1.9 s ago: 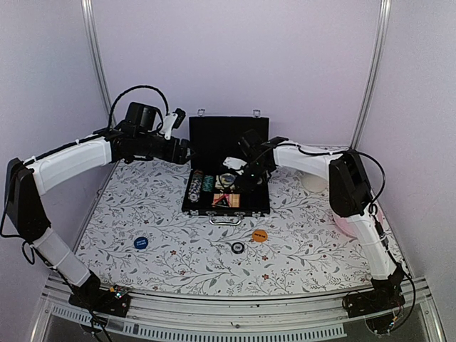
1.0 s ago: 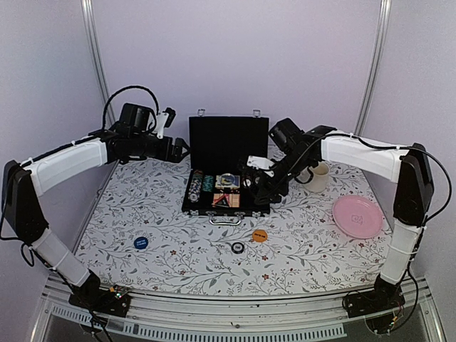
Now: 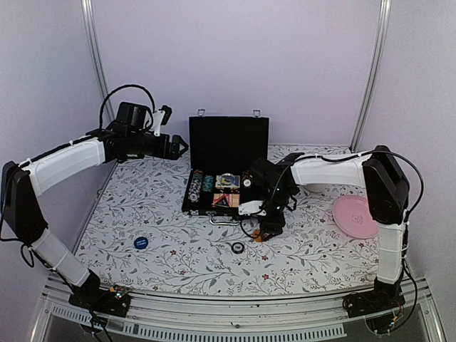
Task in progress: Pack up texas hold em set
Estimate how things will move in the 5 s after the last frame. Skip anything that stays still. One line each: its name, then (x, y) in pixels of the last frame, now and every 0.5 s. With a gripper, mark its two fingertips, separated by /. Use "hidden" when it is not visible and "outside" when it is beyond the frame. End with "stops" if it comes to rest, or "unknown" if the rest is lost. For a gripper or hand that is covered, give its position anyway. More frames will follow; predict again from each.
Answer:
robot's right gripper: (264, 240)/(262, 223) (264, 244)/(262, 227) (262, 244)/(260, 228) (261, 243)/(259, 229) (261, 242)/(260, 232) (255, 236)/(255, 226) (235, 192)/(236, 181) (231, 186)/(232, 174) (228, 185)/(230, 170) (229, 185)/(230, 167) (231, 184)/(232, 165)

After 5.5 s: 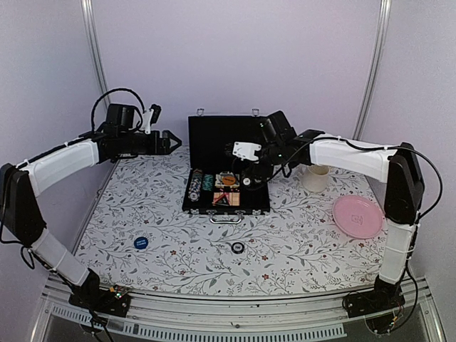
robot's left gripper: (163, 144)/(181, 143) (187, 127)/(207, 109) (210, 95)/(233, 75) (188, 169)/(215, 181) (128, 212)/(150, 212) (132, 243)/(152, 243) (134, 243)/(151, 242) (134, 243)/(149, 242) (135, 243)/(150, 243) (136, 244)/(150, 244) (141, 246)/(154, 246)
robot's right gripper: (247, 173)/(252, 151) (282, 187)/(290, 167) (287, 192)/(296, 173) (279, 201)/(281, 192) (277, 210)/(280, 195) (277, 211)/(280, 196) (277, 213)/(279, 197) (276, 215)/(279, 198) (276, 216)/(278, 200) (275, 218)/(278, 201) (275, 220)/(277, 203)

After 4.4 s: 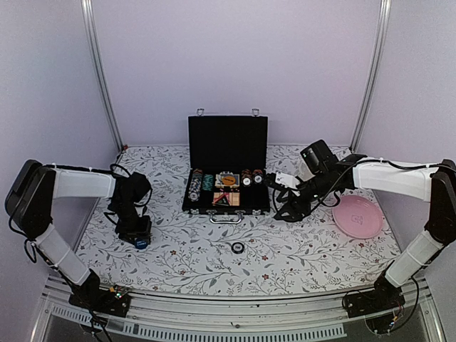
blue blind button: (141, 243) (143, 245) (176, 214) (212, 195) (228, 197) (230, 197) (231, 197) hidden hidden hidden hidden
robot's left gripper: (135, 243)/(150, 243) (139, 246)/(152, 246) (169, 211)/(182, 210) (214, 192)/(226, 191) (221, 197)/(233, 196) (218, 194)/(232, 193) (195, 151)/(209, 152) (158, 146)/(173, 147) stops
robot's right gripper: (275, 218)/(278, 201) (275, 220)/(277, 203) (275, 220)/(277, 204) (275, 221)/(277, 205) (275, 223)/(277, 207) (275, 223)/(277, 207) (263, 218)/(264, 202) (242, 246)/(241, 229) (242, 254)/(239, 238) (240, 255)/(237, 243) (238, 252)/(237, 244)

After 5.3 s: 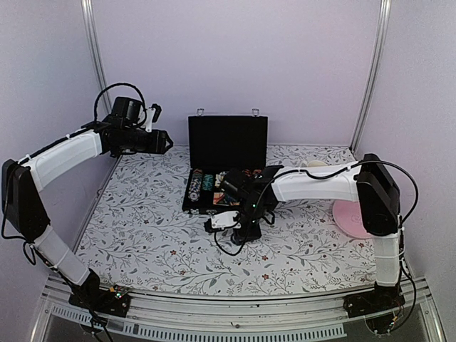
black and white poker chip: (237, 239) hidden hidden hidden hidden hidden (258, 181) stops
robot's left gripper: (157, 144)/(172, 145) (158, 144)/(172, 145) (158, 144)/(172, 145) (158, 145)/(172, 145) (157, 146)/(171, 146) (156, 147)/(170, 146) (156, 149)/(169, 147) (154, 150)/(167, 147) (163, 135)/(174, 128) (180, 135)/(188, 128) (188, 144)/(194, 138)
robot's right gripper: (239, 241)/(237, 233) (256, 187)/(257, 179) (258, 187)/(259, 179) (260, 183)/(261, 175) (260, 185)/(262, 172) (259, 186)/(262, 170) (266, 172)/(272, 152) (290, 178)/(299, 162) (291, 185)/(300, 170) stops

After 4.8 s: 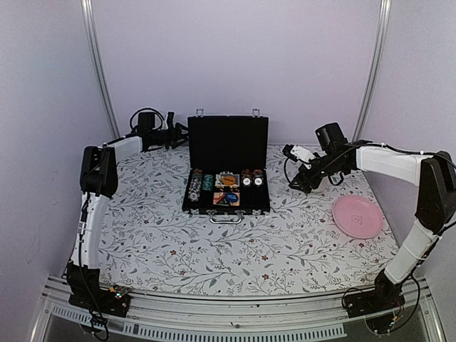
black poker case: (227, 166) (227, 191) (227, 191) (227, 191) (227, 191) (232, 196) stops
robot's left gripper: (188, 139)/(193, 132) (189, 161)/(195, 156) (171, 179)/(181, 175) (178, 189)/(189, 185) (186, 197)/(196, 195) (188, 215)/(201, 214) (186, 172)/(199, 173) (218, 181)/(219, 181) (218, 188)/(218, 188) stops
robot's right gripper: (291, 186)/(300, 171) (291, 188)/(301, 173) (288, 192)/(296, 178) (270, 188)/(277, 182) (265, 202)/(270, 198) (271, 209)/(277, 204) (286, 188)/(291, 182) (268, 201)/(270, 196) (267, 217)/(269, 213) (267, 231)/(269, 225) (271, 223)/(273, 212)

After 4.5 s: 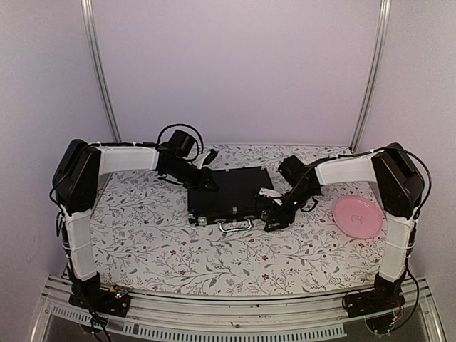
robot's left gripper: (217, 190)/(217, 190) (217, 191)/(217, 191) (217, 191)/(217, 191) (217, 191)/(217, 191) (216, 192)/(217, 192) (216, 192)/(217, 192) (201, 167)/(211, 169) (178, 192)/(191, 194) (186, 204)/(199, 203) (187, 218)/(201, 219) (187, 222)/(200, 223)
robot's right gripper: (266, 229)/(269, 223) (270, 226)/(272, 216) (277, 210)/(286, 189) (271, 216)/(277, 200) (269, 218)/(275, 206) (269, 218)/(275, 208) (278, 205)/(287, 191) (264, 177)/(270, 165) (259, 204)/(264, 194) (259, 208)/(264, 198) (258, 208)/(262, 198)

